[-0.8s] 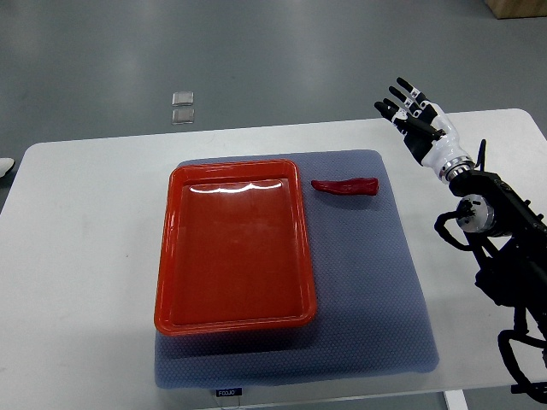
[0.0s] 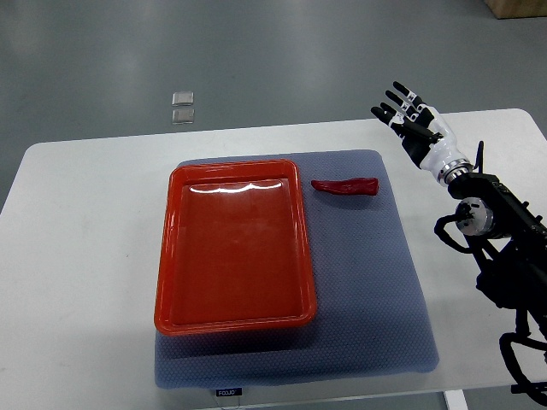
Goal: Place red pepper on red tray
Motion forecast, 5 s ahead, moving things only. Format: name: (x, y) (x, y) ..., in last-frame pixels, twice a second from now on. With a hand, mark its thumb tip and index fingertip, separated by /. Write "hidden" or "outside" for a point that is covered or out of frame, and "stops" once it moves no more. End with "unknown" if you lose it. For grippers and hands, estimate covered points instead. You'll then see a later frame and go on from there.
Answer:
red pepper: (346, 186) (346, 186) (346, 186) (346, 186) (346, 186) (346, 186) (347, 188) (348, 176) (297, 170) (227, 229) (229, 242)
white and black robot hand: (373, 110)/(395, 84) (364, 128)/(375, 90) (355, 147)/(355, 97) (351, 175)/(333, 118) (362, 193)/(336, 148) (368, 197)/(344, 166) (370, 197)/(348, 175) (370, 186)/(351, 167) (322, 179)/(300, 160) (256, 230)/(228, 217) (260, 227)/(222, 195)

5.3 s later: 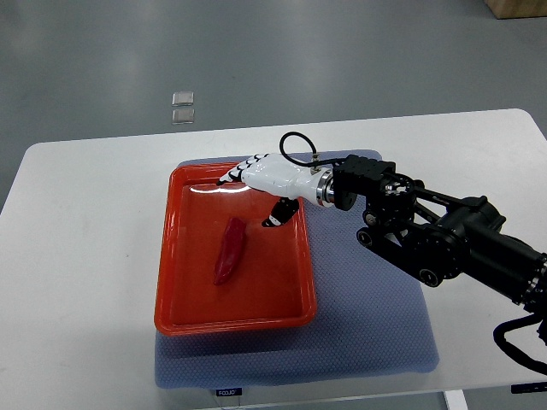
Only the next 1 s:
white and black robot hand: (263, 225)/(219, 182) (321, 153)/(322, 102) (355, 128)/(379, 100)

